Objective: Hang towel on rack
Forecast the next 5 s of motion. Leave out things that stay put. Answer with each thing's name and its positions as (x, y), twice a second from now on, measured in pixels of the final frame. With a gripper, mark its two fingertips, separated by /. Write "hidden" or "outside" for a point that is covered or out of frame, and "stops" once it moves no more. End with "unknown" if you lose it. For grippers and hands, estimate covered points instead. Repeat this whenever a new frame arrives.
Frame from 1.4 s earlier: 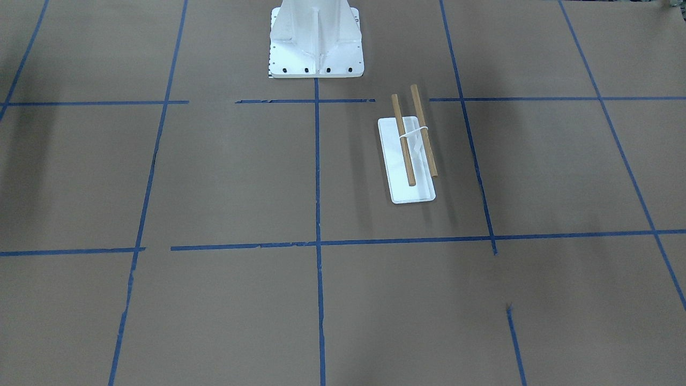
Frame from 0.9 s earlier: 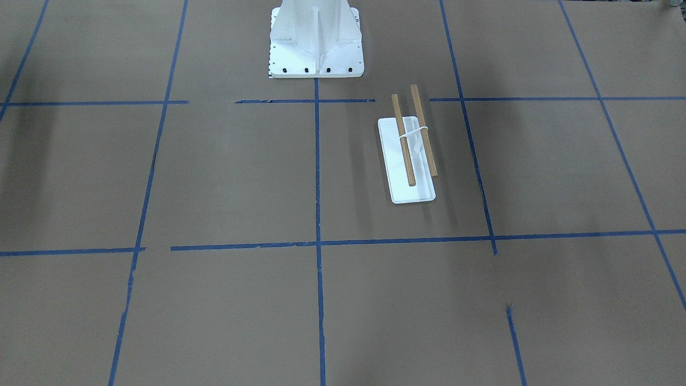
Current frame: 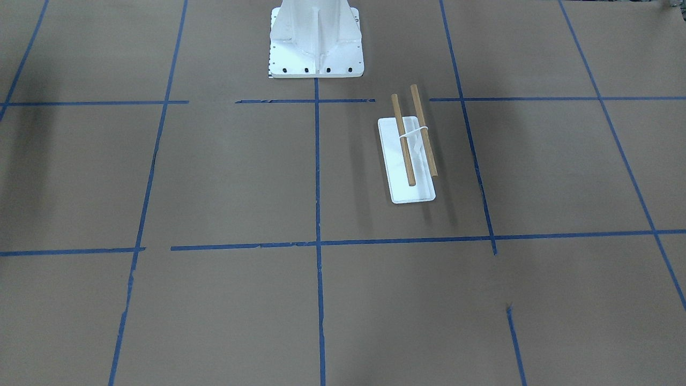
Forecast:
purple towel: hidden hidden hidden hidden hidden hidden hidden hidden (17, 209) (84, 199) (177, 185)
robot's left gripper: outside outside outside outside outside outside outside outside outside/(644, 138) (612, 155)/(574, 133) (492, 152)/(459, 139)
robot's right gripper: outside outside outside outside outside outside outside outside outside (83, 177)/(82, 178) (217, 158)/(216, 159)

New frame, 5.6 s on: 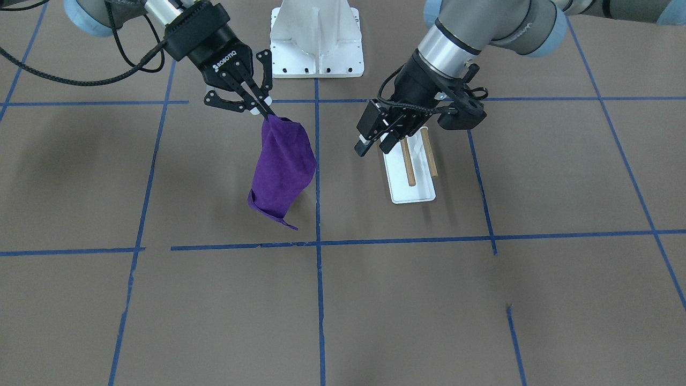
purple towel: (283, 168) (296, 144) (304, 130) (307, 124) (321, 131) (342, 147) (364, 158) (388, 155) (413, 152) (418, 153) (418, 154)
robot's left gripper: (384, 151)/(361, 153) (355, 152)/(332, 157) (344, 145)/(321, 149) (329, 143)/(325, 144) (328, 143)/(327, 143) (338, 142)/(338, 142) (393, 137)/(393, 136) (446, 142)/(445, 141) (470, 148)/(469, 148) (482, 159)/(481, 159) (491, 166)/(481, 164)
robot's right gripper: (274, 122)/(273, 123) (292, 91)/(291, 91) (303, 76)/(302, 77) (308, 69)/(308, 70) (314, 66)/(309, 70) (314, 58)/(285, 86) (241, 109)/(197, 131) (135, 138)/(87, 155) (59, 143)/(6, 159) (19, 153)/outside outside

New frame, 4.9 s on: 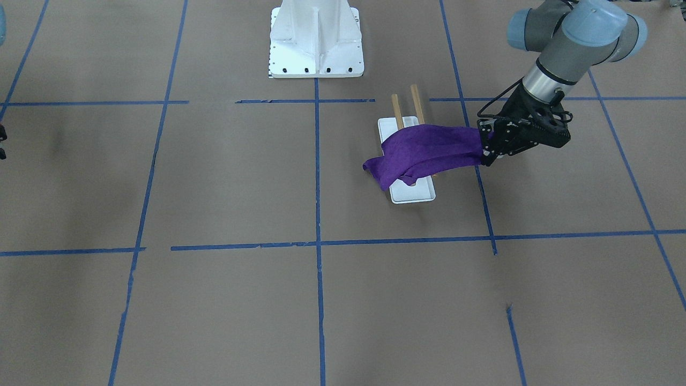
purple towel: (422, 153) (408, 157) stops
robot's left gripper: (486, 164)/(482, 163) (529, 173)/(497, 163) (679, 178)/(627, 167) outside outside stops
robot's right gripper: (0, 158)/outside outside outside outside stops

